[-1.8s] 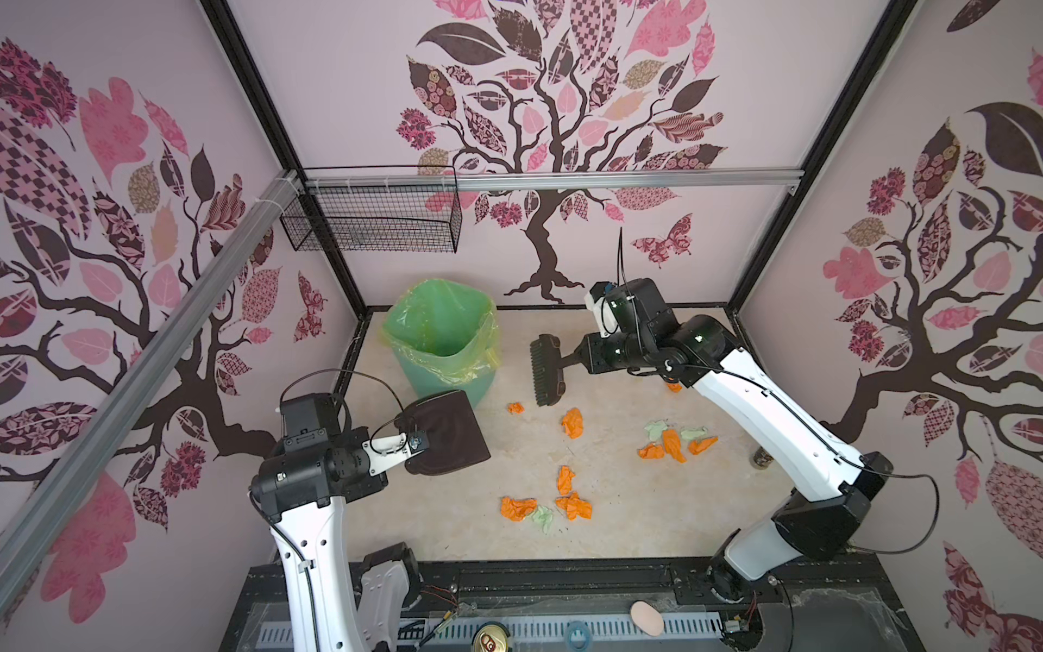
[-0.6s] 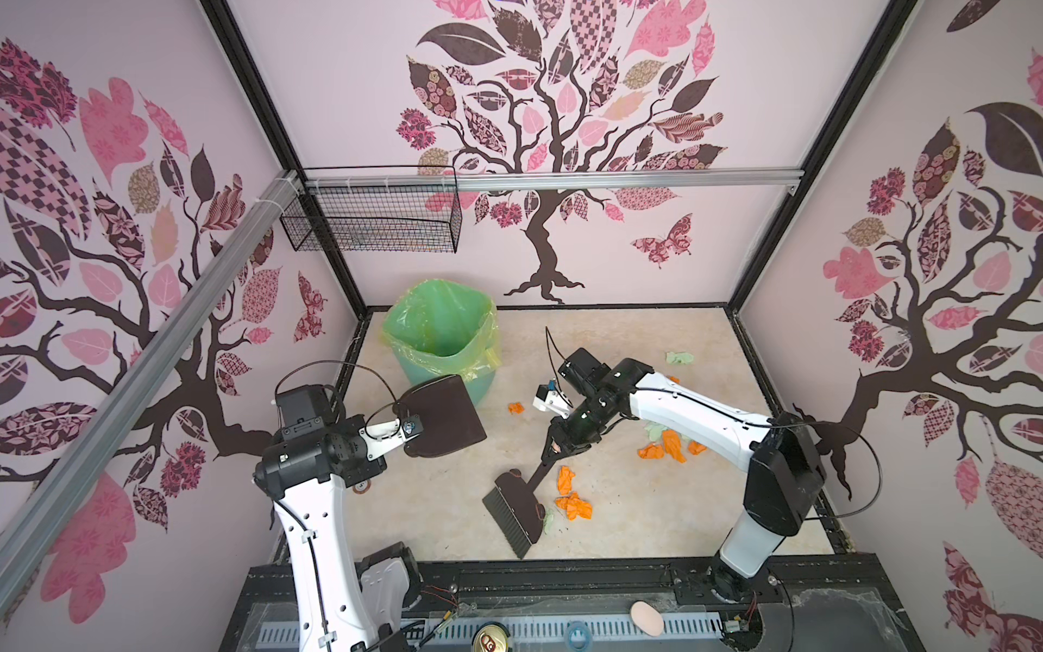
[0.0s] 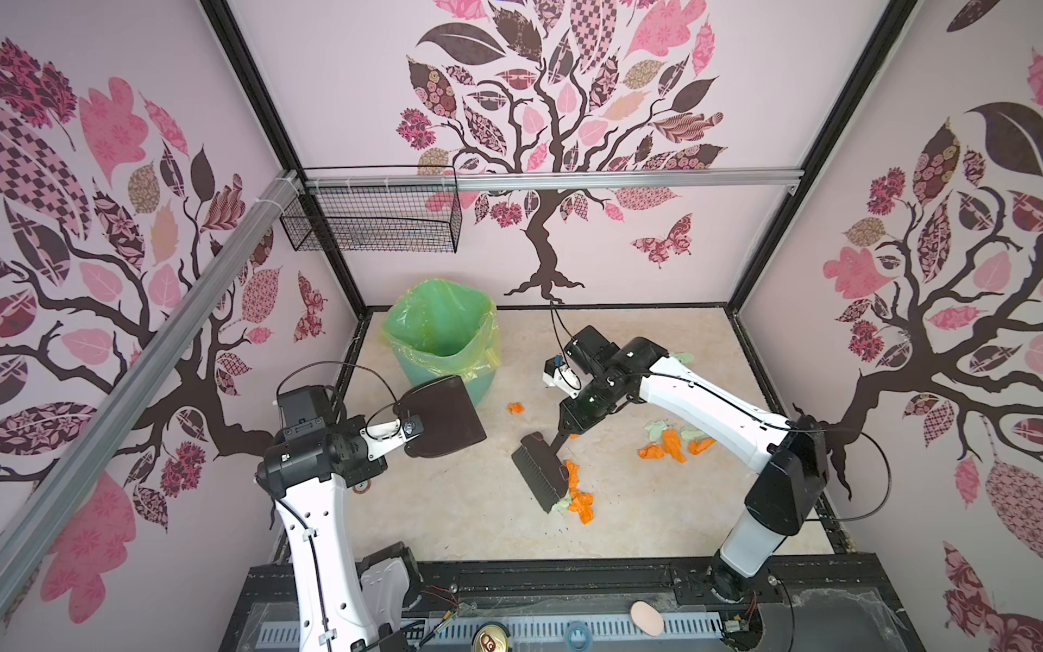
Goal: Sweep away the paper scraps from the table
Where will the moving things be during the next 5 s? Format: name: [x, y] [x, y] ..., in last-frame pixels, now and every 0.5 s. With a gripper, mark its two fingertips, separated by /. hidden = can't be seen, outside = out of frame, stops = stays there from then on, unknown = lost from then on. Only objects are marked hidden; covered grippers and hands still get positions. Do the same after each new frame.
dark brown dustpan: [438, 417] [438, 417] [441, 419] [444, 421] [458, 423] [491, 418] [504, 424] [509, 432] [502, 436] [492, 434] [492, 435]
dark brown hand brush: [543, 466] [561, 409] [543, 403] [535, 401] [580, 406] [598, 352] [588, 375] [602, 401] [580, 464] [579, 488] [586, 473]
small orange paper scrap: [515, 407] [515, 407] hidden hidden hidden [588, 435] [588, 435] [588, 435] [588, 435] [588, 435] hidden
orange paper scrap: [572, 422] [583, 398] [583, 398] [583, 398] [583, 398] [583, 398] [583, 398] hidden [596, 409] stops
orange paper scrap: [570, 473] [601, 427] stops
orange paper scrap: [569, 486] [616, 445] stops
light green paper scrap: [561, 505] [588, 460] [588, 460] [588, 460] [588, 460] [588, 460] [588, 460] [588, 460] [588, 460] [590, 460] hidden
robot's left gripper: [378, 444]/[379, 446] [379, 444]/[380, 445] [379, 445]/[379, 447] [382, 446]/[382, 448] [394, 448]/[395, 450] [433, 433]/[433, 435] [446, 435]/[446, 437] [455, 444]/[455, 446] [453, 443]/[453, 445] [442, 447]/[443, 449] [436, 448]/[436, 450]
robot's right gripper: [562, 430]/[569, 426] [575, 385]/[583, 381] [548, 374]/[556, 377] [566, 384]/[573, 388] [613, 408]/[621, 410] [646, 334]/[653, 339] [620, 369]/[625, 375] [640, 393]/[646, 397] [613, 440]/[619, 439] [613, 463]/[619, 460] [615, 442]/[621, 438]

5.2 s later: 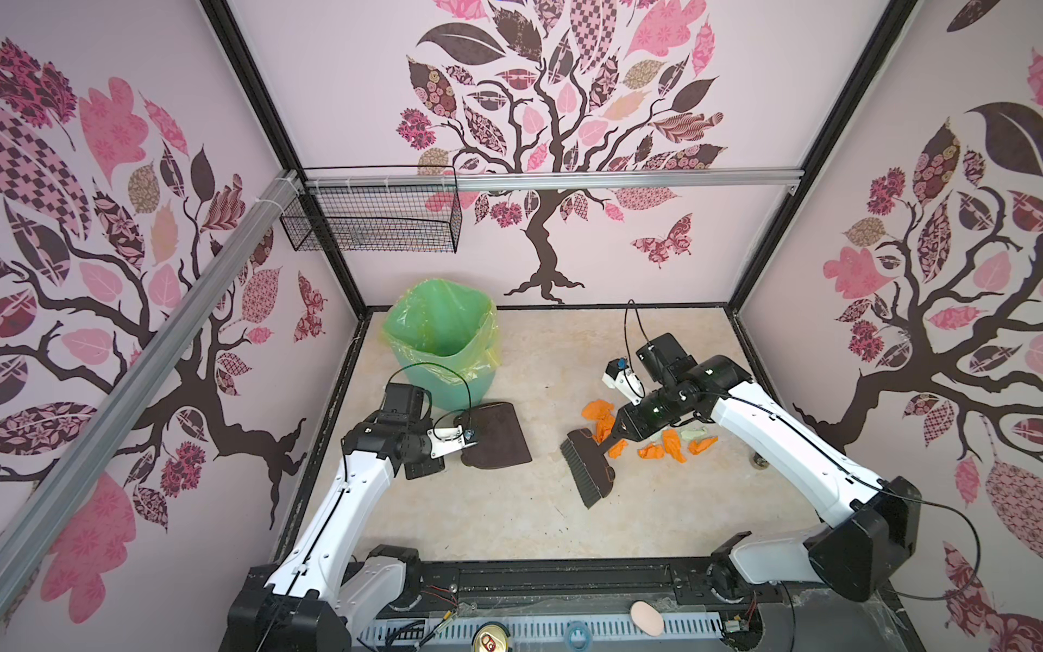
dark brown dustpan: [492, 435] [506, 445] [521, 445] [537, 435] [542, 438] [544, 438] stops
dark brown hand brush: [590, 463] [588, 408] [624, 387] [654, 398] [661, 364] hidden hidden [616, 414] [600, 422] [575, 427] [576, 423]
small orange paper scrap: hidden [587, 430] [587, 430] [587, 430] [587, 430] [587, 430] [587, 430] [587, 430] [572, 438] [559, 443] [557, 441]
orange paper scrap: [596, 409] [596, 409] [596, 409] [596, 409] [596, 409] [596, 409] [596, 409] [593, 412] [566, 420] [536, 428] [536, 423]
orange paper scrap: [605, 425] [608, 424] [610, 424] [610, 424] [610, 424] [610, 424] [610, 424] [610, 427] [591, 436] [565, 443] [562, 440]
orange paper scrap: [616, 445] [618, 442] [619, 440] [619, 440] [619, 440] [619, 440] [619, 440] [619, 440] [601, 443] [573, 451] [569, 449]
light green paper scrap: hidden [595, 442] [595, 442] [595, 442] [595, 442] [595, 442] [595, 442] [595, 442] [579, 456] [560, 468] [556, 464]
small orange paper scrap: hidden [673, 385] [673, 385] [673, 385] [673, 385] [673, 385] hidden hidden [605, 440] [580, 447] [574, 445]
robot's left gripper: [439, 449]/[439, 451] [446, 454]/[447, 456] [474, 456]/[474, 458] [492, 441]/[492, 442] [498, 445]/[498, 447] [499, 447]/[499, 448] [499, 449]/[499, 450] [500, 451]/[500, 452] stops
robot's right gripper: [614, 433]/[620, 429] [607, 398]/[614, 393] [649, 348]/[659, 345] [642, 373]/[650, 368] [661, 344]/[670, 339] [669, 329]/[675, 324] [644, 359]/[649, 352] [614, 392]/[619, 385] [582, 404]/[589, 397] [561, 407]/[569, 400] [563, 404]/[572, 398]

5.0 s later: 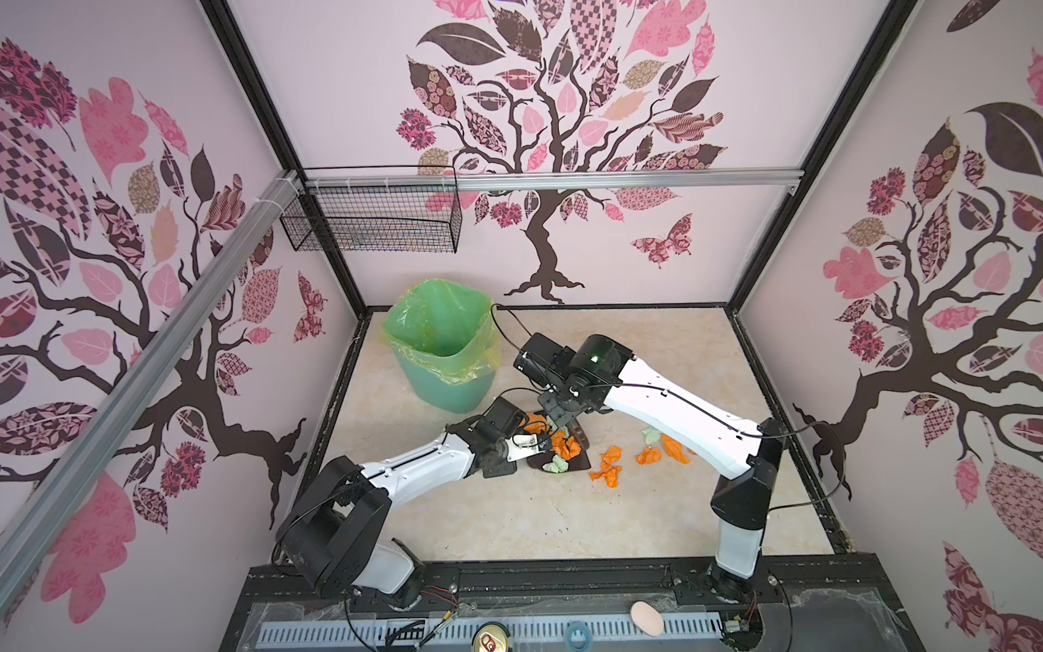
dark brown dustpan: [551, 440] [552, 434] [544, 428] [524, 436] [505, 421] [483, 379] [459, 338] [431, 314] [417, 306] stops
dark brown hand brush: [574, 424] [608, 407] [638, 412] [641, 414] [638, 414] [636, 415] stops
small orange paper scrap: [557, 442] [557, 437] [547, 433] [529, 441] [508, 426] [485, 382] [462, 340] [436, 315] [422, 312] hidden hidden
orange paper scrap: [536, 424] [536, 417] [522, 409] [503, 411] [483, 397] [460, 359] [436, 320] [403, 297] [398, 279] [402, 280] hidden
orange paper scrap: [562, 440] [562, 434] [552, 428] [534, 435] [515, 420] [492, 375] [467, 333] [439, 309] [446, 311] hidden hidden
orange paper scrap: [569, 450] [570, 443] [562, 439] [543, 448] [523, 431] [501, 386] [477, 343] [449, 320] [451, 322] hidden hidden
light green paper scrap: [556, 465] [557, 460] [547, 457] [527, 467] [509, 451] [490, 405] [467, 359] [439, 333] [435, 328] hidden hidden
small orange paper scrap: [574, 445] [577, 438] [570, 434] [554, 443] [541, 429] [543, 432] [541, 440] stops
light green paper scrap: hidden [559, 416] [552, 408] [535, 414] [516, 398] [492, 357] [465, 317] [437, 295] [449, 296] hidden hidden
robot's left gripper: [507, 450]/[507, 452] [508, 446]/[509, 448] [494, 443]/[494, 445] [468, 441]/[468, 443] [442, 434]/[442, 436] [422, 401]/[423, 403] [401, 357]/[402, 359] [368, 322]/[369, 323] [357, 302]/[357, 304] [363, 295]/[362, 297] [360, 282]/[359, 284]
robot's right gripper: [562, 404]/[571, 398] [598, 385]/[607, 380] [634, 387]/[644, 381] [631, 390]/[640, 384] [628, 389]/[637, 384] [627, 392]/[636, 387] [626, 393]/[635, 387] [626, 396]/[635, 391] stops

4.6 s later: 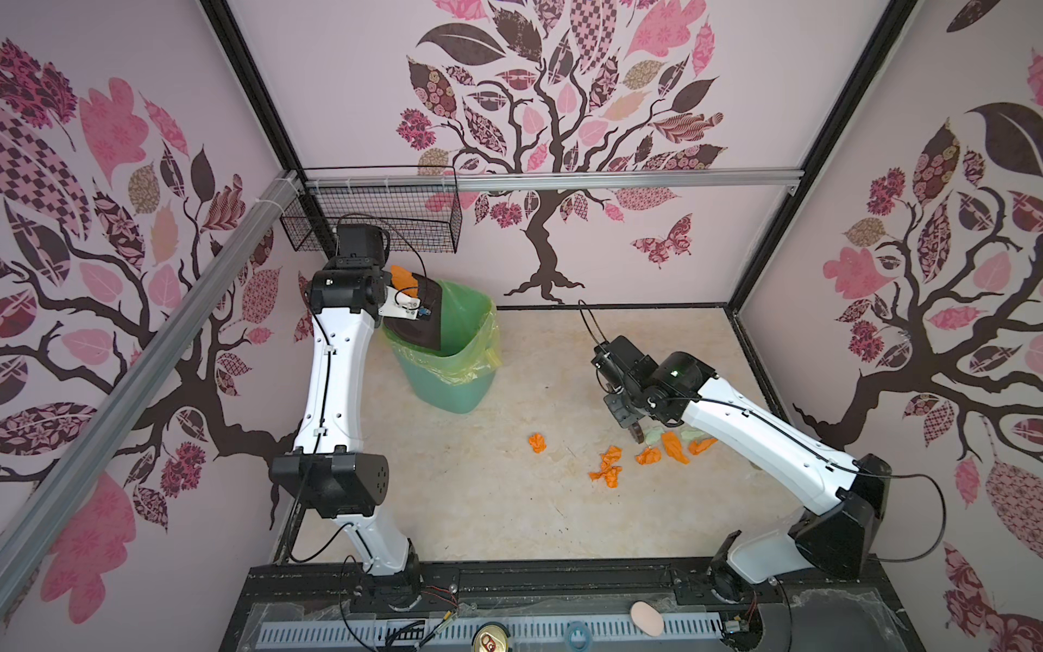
dark brown dustpan: [411, 310] [415, 304] [419, 299] [424, 280] [451, 346] [468, 437] [473, 438] [481, 436] [492, 435] [503, 440] [514, 458]
dark brown hand brush: [632, 422] [633, 421] [634, 421] [631, 416] [604, 397] [524, 417] [522, 443] [562, 461] [605, 430] [649, 373] [724, 412]
small orange paper scrap: [536, 442] [536, 442] [536, 442] [536, 442] [536, 442] [536, 442] [538, 443] hidden hidden [596, 455] [596, 455]
robot's left gripper: [361, 296]/[361, 298] [360, 282]/[360, 284] [368, 283]/[368, 285] [358, 247]/[357, 249] [380, 362]/[380, 364] [408, 458]/[409, 460] [417, 458]/[418, 459] [424, 455]/[424, 457] [435, 452]/[435, 454] [448, 449]/[448, 451] [463, 472]/[463, 474]
robot's right gripper: [624, 401]/[632, 396] [624, 401]/[632, 396] [627, 399]/[635, 394] [626, 400]/[635, 394] [619, 375]/[628, 371] [553, 393]/[561, 393] [551, 417]/[558, 419] [594, 436]/[602, 438] [634, 437]/[642, 439] [685, 339]/[697, 338] [701, 380]/[710, 376]

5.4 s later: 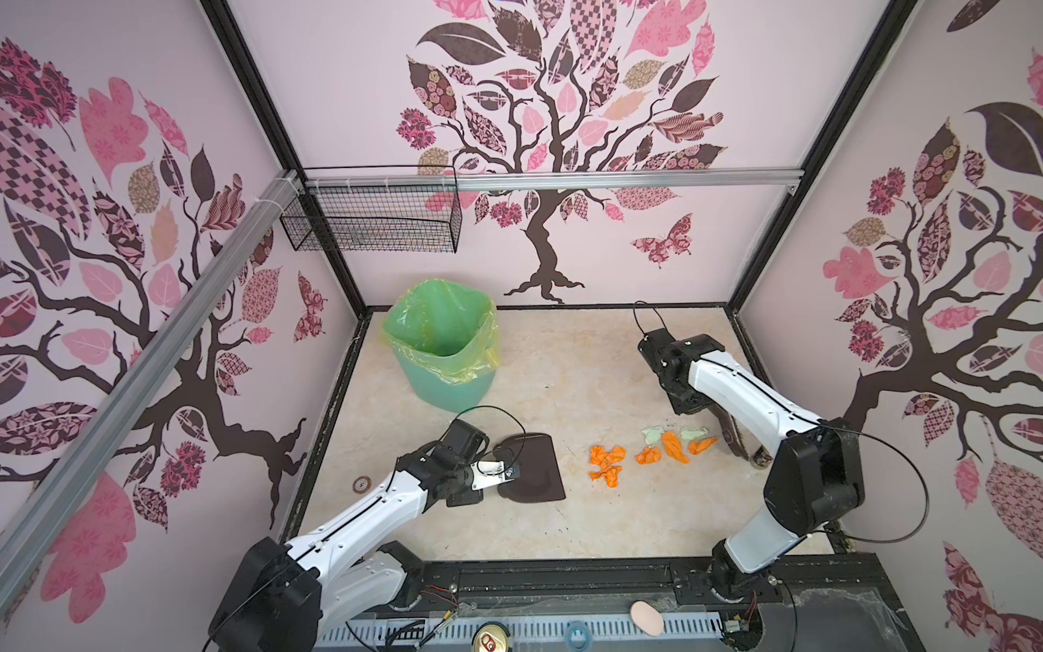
dark brown dustpan: [526, 468] [546, 468] [555, 475] [560, 474] [562, 472] [562, 471] [558, 460] [545, 434] [519, 398] [482, 350] [435, 305]
dark brown hand brush: [727, 429] [722, 434] [673, 439] [630, 447] [595, 452] [593, 450] [629, 431] [646, 442] stops
orange paper scrap: [610, 468] [610, 468] [608, 468] [595, 476] [577, 485] [568, 487] [561, 479] [549, 455] [524, 417] [486, 367] [440, 318]
small orange paper scrap: [596, 455] [596, 455] [596, 455] [585, 453] [570, 453] [563, 452] [558, 438] [545, 410] [519, 374] [479, 331] [433, 289]
orange paper scrap: [647, 456] [647, 456] [634, 461] [606, 464] [581, 469] [573, 471] [563, 461] [547, 437] [521, 400] [482, 352] [437, 305]
orange paper scrap: [673, 445] [673, 445] [656, 458] [621, 469] [589, 478] [581, 479] [575, 466] [562, 438] [537, 399] [499, 349] [453, 303]
orange paper scrap: [701, 445] [701, 445] [669, 464] [632, 475] [601, 483] [591, 482] [588, 467] [583, 447] [567, 448] stops
light green paper scrap: [652, 435] [652, 435] [633, 440] hidden hidden hidden [567, 422] hidden [567, 424] stops
light green paper scrap: [693, 434] [693, 434] [654, 442] hidden hidden hidden hidden hidden hidden hidden hidden
robot's left gripper: [478, 477]/[478, 479] [496, 476]/[497, 478] [504, 483]/[505, 485] [511, 482]/[511, 483] [513, 478]/[513, 479] [514, 477]/[514, 479] [506, 471]/[507, 473] [486, 451]/[487, 453] [455, 413]/[456, 415] [418, 371]/[419, 373] [375, 323]/[375, 324]
robot's right gripper: [703, 402]/[712, 399] [697, 408]/[706, 405] [651, 413]/[661, 409] [611, 422]/[619, 418] [583, 428]/[592, 423] [584, 424]/[594, 420] [637, 405]/[648, 402] [643, 413]/[653, 411] stops

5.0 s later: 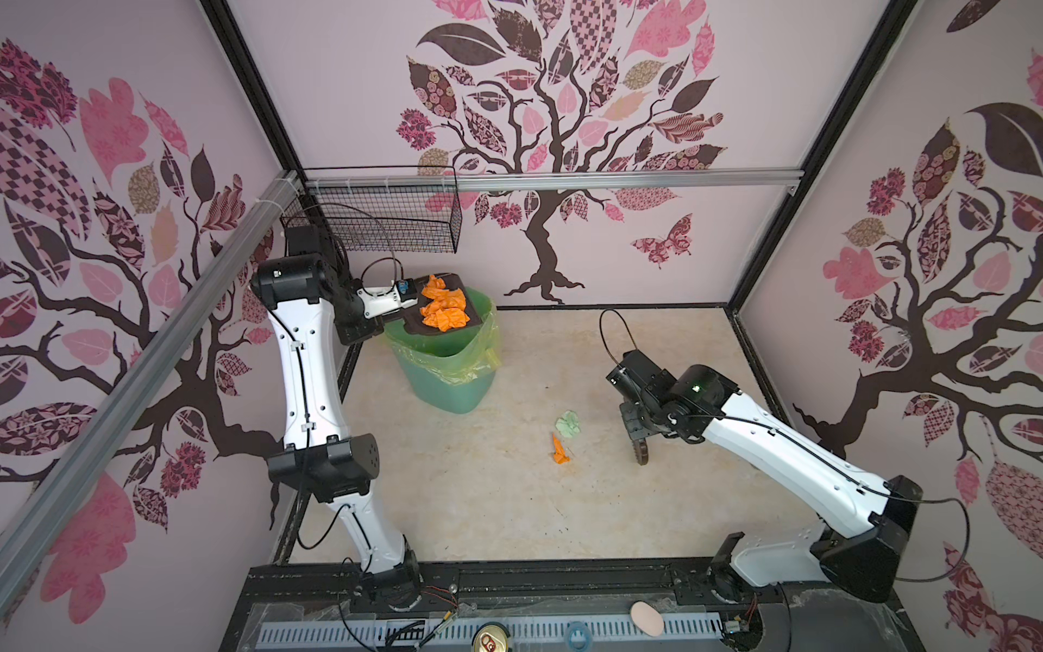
dark brown dustpan: [435, 305] [414, 310] [412, 302] [415, 284] [449, 372] [482, 437] [504, 446] [516, 455] [522, 458] stops
dark brown hand brush: [639, 443] [637, 445] [636, 447] [636, 445] [634, 428] [626, 410] [611, 395] [595, 398] [581, 419] [557, 434] [552, 411]
orange paper scrap: [437, 305] [417, 313] hidden hidden hidden hidden hidden hidden hidden hidden hidden
orange paper scrap: [453, 303] [433, 315] hidden hidden hidden hidden hidden hidden hidden hidden hidden
orange paper scrap: [559, 448] [559, 448] [559, 448] [559, 448] [559, 448] [559, 448] [559, 448] [559, 448] [560, 453] [565, 471] [564, 471]
light green paper scrap: [567, 424] [567, 424] [567, 424] [567, 424] [567, 424] [567, 424] [567, 424] [567, 424] [563, 433] [546, 454] [539, 461]
robot's left gripper: [375, 323]/[375, 324] [352, 315]/[352, 317] [358, 286]/[357, 287] [351, 272]/[351, 274] [389, 369]/[389, 371] [429, 466]/[429, 468] [460, 464]/[461, 466] [466, 476]/[466, 477] [475, 477]/[476, 478] stops
robot's right gripper: [638, 416]/[648, 413] [636, 417]/[646, 414] [634, 420]/[644, 417] [634, 419]/[644, 416] [635, 412]/[645, 409] [611, 374]/[618, 367] [591, 367]/[597, 359] [575, 381]/[581, 373] [566, 398]/[572, 390] [538, 414]/[545, 406] [545, 385]/[553, 378]

